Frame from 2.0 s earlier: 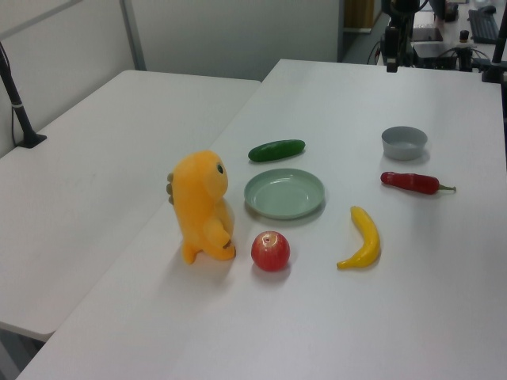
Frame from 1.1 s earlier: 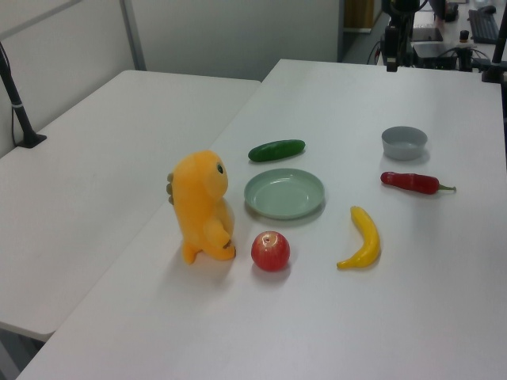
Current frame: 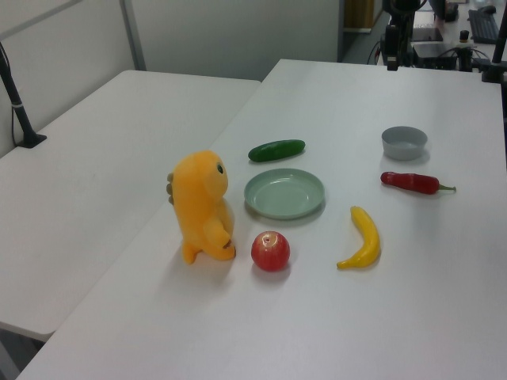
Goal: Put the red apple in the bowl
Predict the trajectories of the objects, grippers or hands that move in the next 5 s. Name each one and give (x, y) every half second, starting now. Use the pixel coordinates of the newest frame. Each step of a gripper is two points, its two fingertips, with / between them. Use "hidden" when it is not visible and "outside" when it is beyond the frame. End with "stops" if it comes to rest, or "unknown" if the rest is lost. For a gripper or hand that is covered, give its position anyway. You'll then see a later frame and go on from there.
gripper: (402, 51)/(393, 69) (402, 51)/(393, 69) (403, 51)/(393, 69) (403, 51)/(393, 69) (402, 52)/(393, 70) (399, 60)/(390, 78) (378, 80)/(367, 100) (345, 110)/(330, 131) (315, 156)/(301, 178) (291, 199)/(279, 224) (276, 216)/(267, 244)

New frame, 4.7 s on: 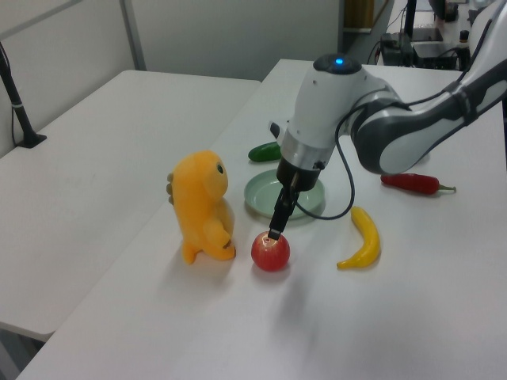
red apple: (270, 251) (270, 251) (270, 251) (269, 250) (271, 236) (284, 197) (301, 145) (328, 91) (379, 57) (413, 68) (412, 104)
gripper: (284, 209)/(273, 235) (273, 224)/(265, 253) (272, 231)/(264, 260) (272, 234)/(264, 261) (269, 228)/(262, 252) (286, 181)/(276, 203) (299, 136)/(288, 154) (328, 80)/(321, 95) (379, 40)/(376, 52) (418, 57)/(415, 67) (415, 97)/(411, 108)

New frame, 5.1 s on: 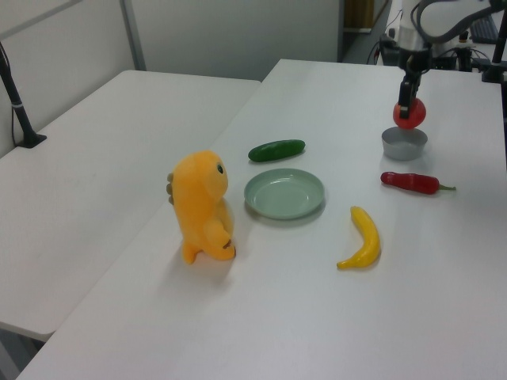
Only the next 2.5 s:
red apple: (410, 113) (406, 125) (407, 134) (409, 139) stops
gripper: (411, 104)/(406, 116) (406, 118)/(399, 130) (407, 120)/(399, 134) (405, 114)/(396, 129) (386, 94)/(377, 112) (399, 62)/(389, 80)

